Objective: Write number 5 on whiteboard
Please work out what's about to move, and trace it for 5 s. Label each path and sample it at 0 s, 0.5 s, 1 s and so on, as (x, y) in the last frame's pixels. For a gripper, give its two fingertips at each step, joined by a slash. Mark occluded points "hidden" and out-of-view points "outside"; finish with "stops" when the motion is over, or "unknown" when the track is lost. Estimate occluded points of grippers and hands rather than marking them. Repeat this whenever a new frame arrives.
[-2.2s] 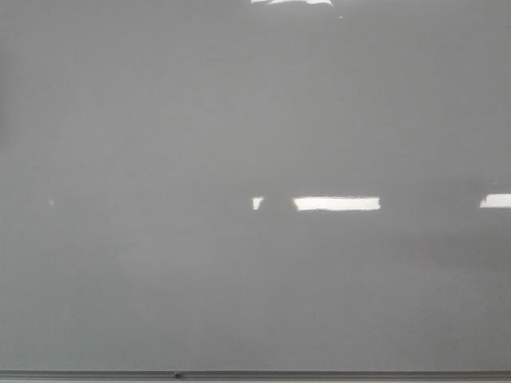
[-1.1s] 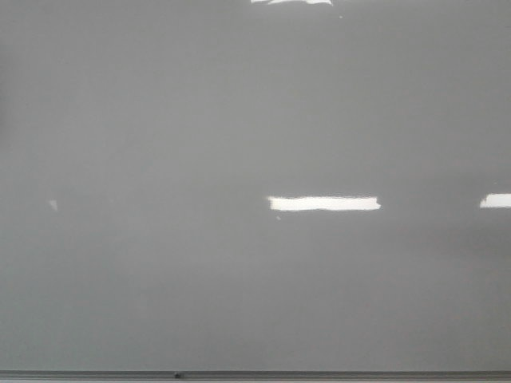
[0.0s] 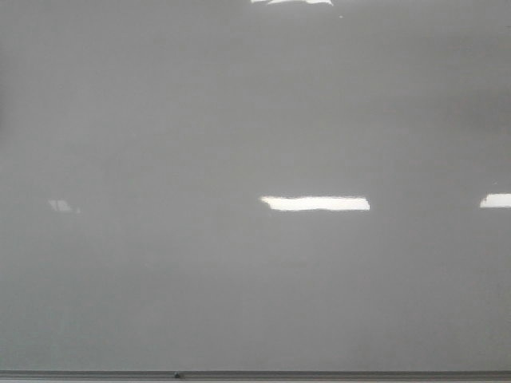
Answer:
whiteboard marker with taped magnet: hidden hidden hidden hidden hidden hidden (42, 19) (132, 40) (223, 60) (246, 64) (313, 36)
left gripper: outside outside outside outside outside outside (33, 63)/(40, 49) (116, 89)/(130, 72) (200, 115)/(220, 94) (222, 121)/(244, 99) (156, 60)/(171, 45)
right gripper: outside outside outside outside outside outside outside outside (307, 40)/(342, 58) (306, 36)/(339, 52) (376, 15)/(403, 24)

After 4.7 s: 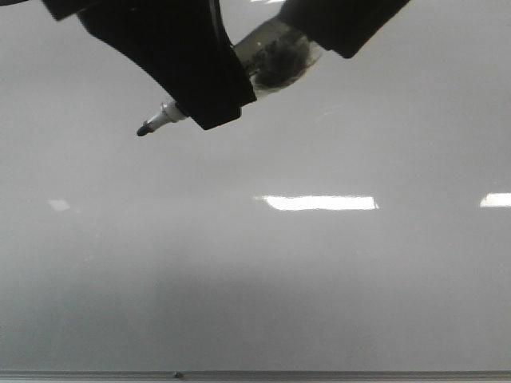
whiteboard marker with taped magnet: (246, 65) (364, 14) hidden hidden (393, 44) (416, 81) (371, 107) (378, 80) (401, 58) (417, 43) (416, 37)
left gripper: (223, 122)/(244, 101) (105, 14)/(117, 3) outside outside outside outside outside outside outside outside outside
right gripper: (306, 35)/(338, 50) (430, 0)/(452, 4) outside outside (413, 49)/(424, 61) (444, 96)/(458, 108) (399, 128)/(414, 139) (402, 102)/(416, 114) (423, 85)/(436, 97) (448, 78)/(467, 92) (463, 72)/(489, 89)

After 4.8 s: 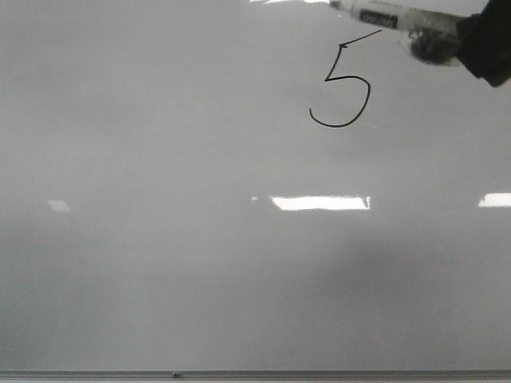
whiteboard marker with taped magnet: (420, 23) (411, 55) (401, 86) (391, 97) (367, 97) (101, 44) hidden hidden (2, 68) (2, 86) (2, 86)
left gripper: outside outside (343, 156)/(366, 129) (332, 144)/(355, 122) (308, 142)/(330, 121) (80, 71)/(93, 56) outside outside outside outside outside
right gripper: (465, 62)/(490, 78) (462, 85)/(487, 104) (459, 107)/(484, 131) (461, 114)/(485, 137) outside outside outside outside outside outside outside

